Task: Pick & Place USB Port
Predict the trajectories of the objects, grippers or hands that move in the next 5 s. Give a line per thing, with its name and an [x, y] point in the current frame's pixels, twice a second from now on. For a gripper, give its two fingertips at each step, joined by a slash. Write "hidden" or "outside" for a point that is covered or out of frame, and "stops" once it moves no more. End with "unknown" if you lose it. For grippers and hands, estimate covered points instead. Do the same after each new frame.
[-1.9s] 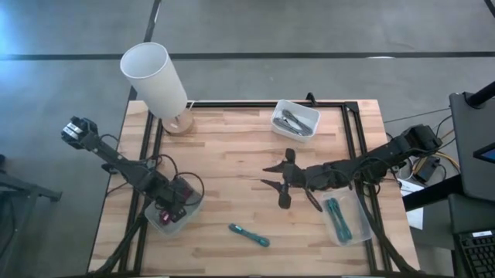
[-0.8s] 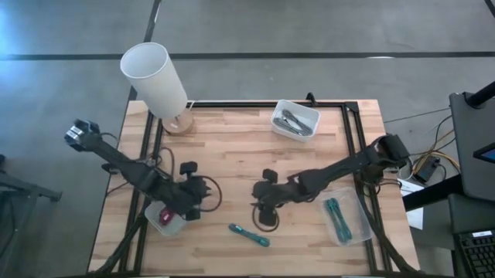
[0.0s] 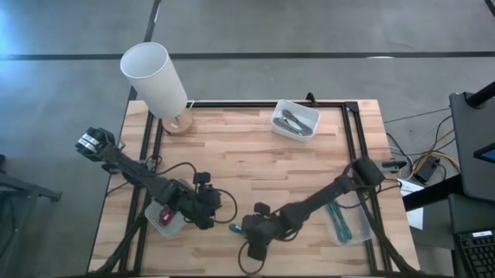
teal bundled USB cable: [249, 235] [249, 235] [249, 233] [257, 228] [295, 218] [331, 216] [343, 218] stops
robot's right gripper: [246, 237]/[247, 229] [248, 238]/[250, 230] [250, 234]/[251, 231] [258, 229]/[258, 229] [295, 220]/[295, 220] [330, 216]/[330, 216] [351, 216]/[351, 216] [345, 216]/[346, 216] stops

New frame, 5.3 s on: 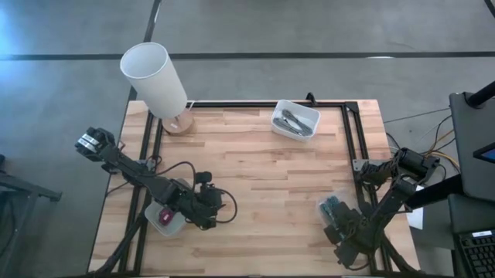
robot's left gripper: [224, 194]/[225, 204] [229, 188]/[231, 198] [228, 194]/[228, 194] [215, 193]/[215, 193] [206, 179]/[206, 179] [193, 165]/[193, 166] [189, 164]/[189, 164] [190, 167]/[190, 167] [196, 174]/[196, 174] [191, 164]/[191, 164] [191, 163]/[191, 163]
robot's right gripper: [343, 218]/[346, 215] [322, 224]/[327, 218] [302, 218]/[304, 211] [293, 202]/[295, 198] [291, 176]/[293, 173] [276, 181]/[278, 177] [266, 182]/[266, 178] [279, 184]/[278, 179] [298, 178]/[297, 174] [308, 176]/[307, 172] [309, 172]/[308, 168]

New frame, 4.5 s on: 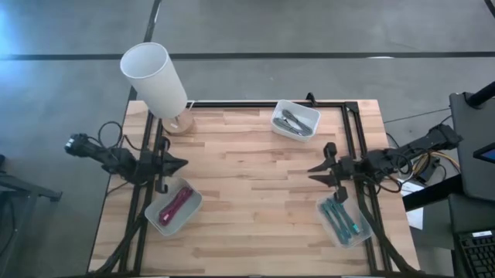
robot's right gripper: [308, 176]/[307, 172] [309, 172]/[308, 168] [307, 169]/[307, 165] [312, 167]/[312, 162] [310, 168]/[309, 165] [312, 165]/[312, 161] [314, 163]/[314, 161] [314, 171]/[314, 167] stops

